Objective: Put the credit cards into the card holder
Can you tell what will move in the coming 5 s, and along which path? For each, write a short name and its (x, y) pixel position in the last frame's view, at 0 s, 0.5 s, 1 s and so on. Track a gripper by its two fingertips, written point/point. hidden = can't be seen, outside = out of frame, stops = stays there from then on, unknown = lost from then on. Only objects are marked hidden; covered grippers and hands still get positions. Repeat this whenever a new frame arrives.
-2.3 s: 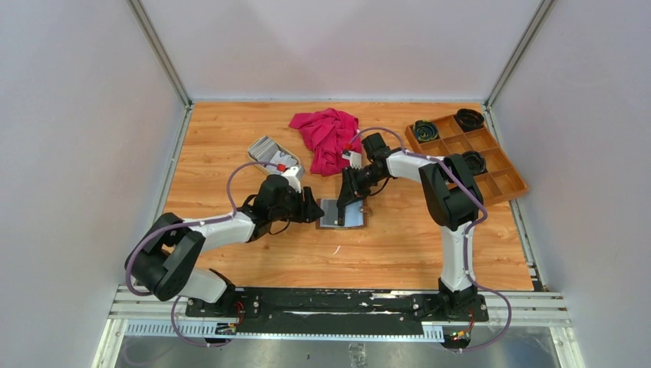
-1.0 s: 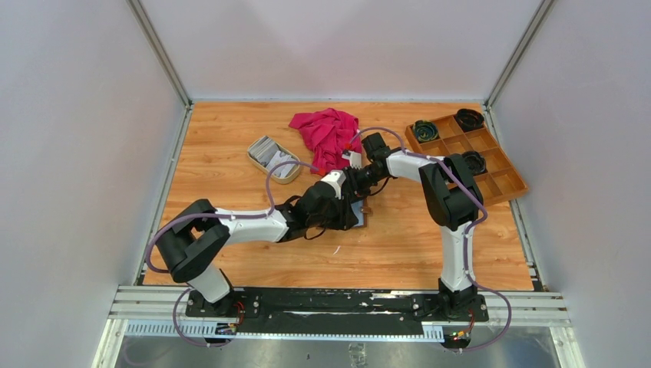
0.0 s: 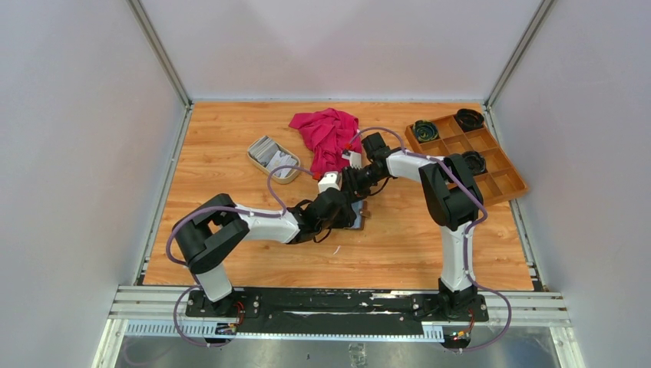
robot's left gripper: (343, 215)/(355, 214) (339, 212)/(351, 211) (335, 210)/(348, 210) (339, 202)/(351, 204) (311, 191)/(322, 193) (308, 195)/(311, 195) (310, 194)/(312, 194) (319, 201)/(321, 201) (322, 210)/(325, 210) (324, 216)/(327, 216) (322, 218)/(325, 219)
robot's right gripper: (337, 205)/(341, 205) (337, 205)/(341, 205) (339, 204)/(344, 204) (342, 202)/(347, 200) (346, 194)/(349, 190) (352, 195)/(353, 192) (352, 197)/(353, 194) (347, 214)/(347, 212) (348, 213)/(349, 211) (347, 210)/(348, 208) (347, 210)/(352, 204)

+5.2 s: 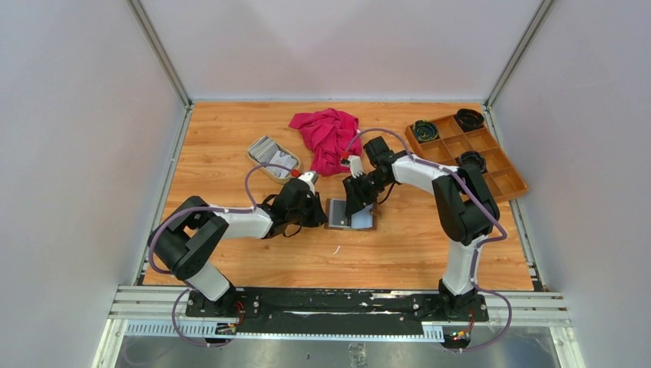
robot's left gripper: (324, 219)/(327, 219) (329, 220)/(331, 220) (328, 220)/(331, 220) (315, 226)/(320, 227) (283, 201)/(303, 207) (266, 186)/(295, 195) (259, 180)/(289, 190) (273, 193)/(300, 202) (291, 209)/(313, 212) (299, 212)/(319, 213) (305, 213)/(323, 213)
robot's right gripper: (346, 215)/(352, 211) (346, 215)/(352, 213) (346, 213)/(351, 212) (356, 209)/(359, 204) (377, 185)/(381, 176) (390, 172)/(401, 152) (386, 193)/(395, 170) (385, 202)/(393, 179) (385, 204)/(392, 181) (385, 204)/(393, 182) (383, 214)/(384, 189)

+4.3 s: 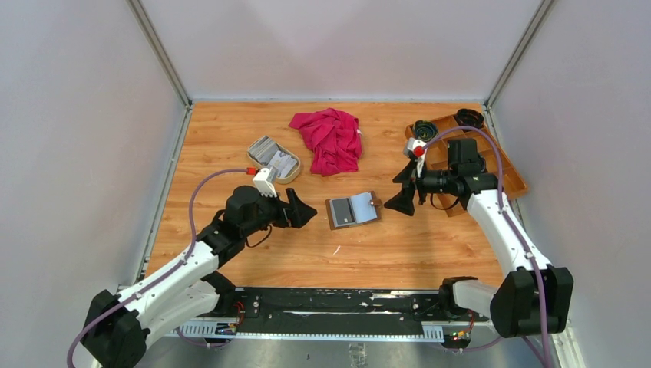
brown leather card holder: (353, 210) (353, 210) (353, 210) (353, 210) (353, 210) (353, 210) (351, 209) (349, 208) (329, 210) (302, 215) (307, 217)
robot's left gripper: (295, 208)/(316, 210) (304, 214)/(323, 213) (302, 215)/(321, 215) (300, 217)/(317, 219) (299, 220)/(316, 221) (299, 222)/(316, 223) (302, 224)/(321, 222) (310, 218)/(327, 217) (307, 218)/(318, 218) (282, 224)/(296, 222) (283, 221)/(295, 219)
robot's right gripper: (385, 204)/(393, 181) (384, 206)/(392, 184) (383, 210)/(377, 183) (381, 208)/(376, 194) (377, 208)/(374, 199) (375, 206)/(375, 205) (373, 209)/(372, 208) (370, 205)/(369, 204) (341, 203)/(341, 202) (314, 210)/(314, 209) (324, 215)/(324, 214)

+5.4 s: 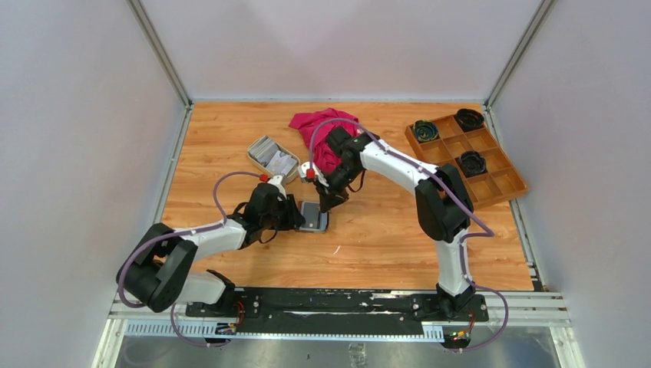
brown leather card holder: (312, 217) (318, 217) stops
robot's left gripper: (297, 220)/(305, 220) (306, 223)/(313, 223) (306, 224)/(313, 223) (307, 224)/(313, 223) (309, 223)/(315, 222) (309, 223)/(316, 222) (298, 224)/(311, 222) (298, 210)/(314, 206) (304, 204)/(312, 202) stops
robot's right gripper: (322, 212)/(321, 211) (306, 207)/(306, 205) (306, 208)/(305, 195) (347, 183)/(348, 182) (331, 207)/(333, 206) (326, 212)/(330, 209) (326, 210)/(330, 206) (325, 210)/(329, 206) (324, 213)/(329, 206) (332, 205)/(342, 196) (326, 207)/(335, 206)

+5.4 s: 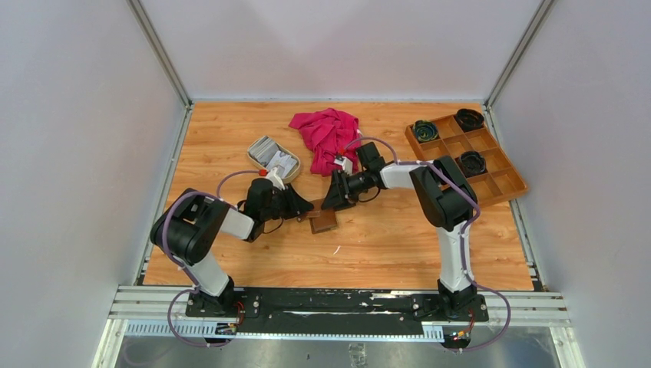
brown leather card holder: (322, 216) (321, 219) (338, 199) hidden (400, 202) (402, 205) (403, 205) (403, 205) (403, 205) (403, 205) (398, 208)
robot's left gripper: (310, 208)/(312, 207) (306, 213)/(310, 212) (291, 204)/(300, 203) (289, 208)/(298, 208) (288, 210)/(297, 210) (288, 211)/(296, 211) (282, 204)/(296, 206) (278, 199)/(296, 202) (279, 193)/(298, 200) (285, 197)/(302, 205) (287, 201)/(303, 208)
robot's right gripper: (322, 209)/(329, 211) (325, 213)/(325, 214) (339, 195)/(340, 194) (402, 174)/(404, 172) (407, 197)/(408, 194) (386, 228)/(391, 207) (387, 199)/(399, 176) (403, 196)/(412, 178) (403, 194)/(412, 176) (409, 202)/(416, 195) (410, 205)/(414, 201)

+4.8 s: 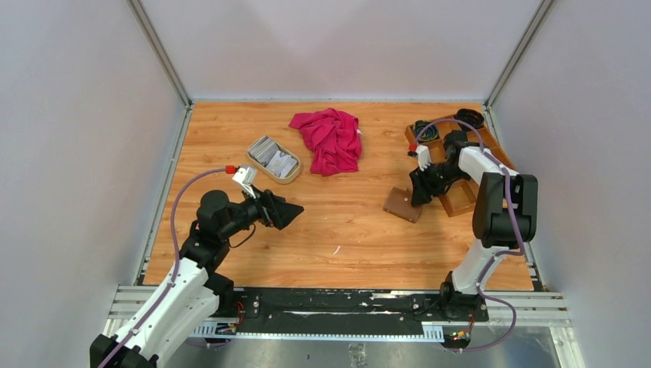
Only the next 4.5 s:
brown leather card holder: (403, 205) (389, 215) (374, 224) (368, 228) stops
robot's left gripper: (286, 199)/(302, 207) (289, 206)/(304, 212) (297, 214)/(312, 220) (299, 211)/(316, 219) (301, 211)/(318, 217) (304, 215)/(320, 219) (305, 216)/(320, 220) (305, 216)/(320, 220) (308, 218)/(322, 222) (330, 223)/(340, 225)
robot's right gripper: (412, 204)/(419, 198) (391, 213)/(392, 211) (382, 218)/(384, 210) (377, 193)/(381, 164) (374, 208)/(375, 185) (372, 211)/(374, 192) (370, 214)/(372, 203) (371, 214)/(372, 207) stops

